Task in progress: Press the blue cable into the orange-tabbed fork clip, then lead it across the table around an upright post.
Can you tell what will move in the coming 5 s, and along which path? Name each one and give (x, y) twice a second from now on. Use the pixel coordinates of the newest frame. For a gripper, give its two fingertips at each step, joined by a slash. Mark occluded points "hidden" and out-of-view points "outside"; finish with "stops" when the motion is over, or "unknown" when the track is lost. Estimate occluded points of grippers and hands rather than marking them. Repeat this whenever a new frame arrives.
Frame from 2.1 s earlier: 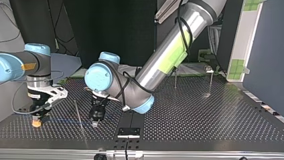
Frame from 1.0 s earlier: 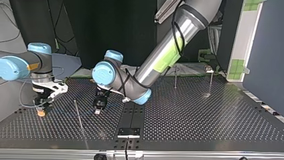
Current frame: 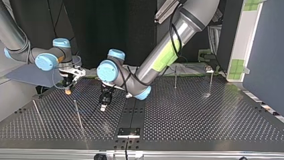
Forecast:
left gripper: (67, 94)/(69, 93) (65, 89)/(67, 88) (69, 86)/(71, 84) (72, 82)/(74, 80) (72, 75)/(73, 73) (72, 71)/(73, 69) (72, 68)/(74, 67) stops
right gripper: (102, 111)/(103, 109) (104, 112)/(105, 110) (104, 112)/(105, 110) (104, 112)/(105, 110) (105, 112)/(106, 110) (105, 112)/(106, 110) (106, 112)/(106, 110) (103, 112)/(104, 109) (99, 113)/(98, 107) (92, 101)/(90, 94) (85, 97)/(83, 89)

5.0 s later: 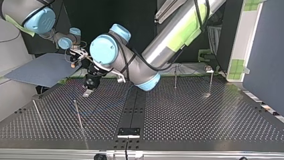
right gripper: (85, 97)/(83, 89) (78, 101)/(77, 92) (75, 97)/(75, 88) (80, 98)/(80, 89) (87, 99)/(87, 90) (95, 99)/(94, 91) (98, 100)/(96, 92) (98, 100)/(97, 92) (108, 109)/(107, 100) (120, 119)/(118, 110) (123, 119)/(119, 109)

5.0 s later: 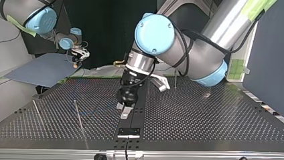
right gripper: (123, 119)/(119, 109) (129, 115)/(122, 106) (134, 107)/(125, 99) (136, 97)/(129, 91) (140, 86)/(133, 82) (143, 77)/(136, 73) (148, 66)/(141, 62) (153, 56)/(148, 53) (159, 48)/(155, 45) (163, 41)/(159, 38) (162, 41)/(159, 38)

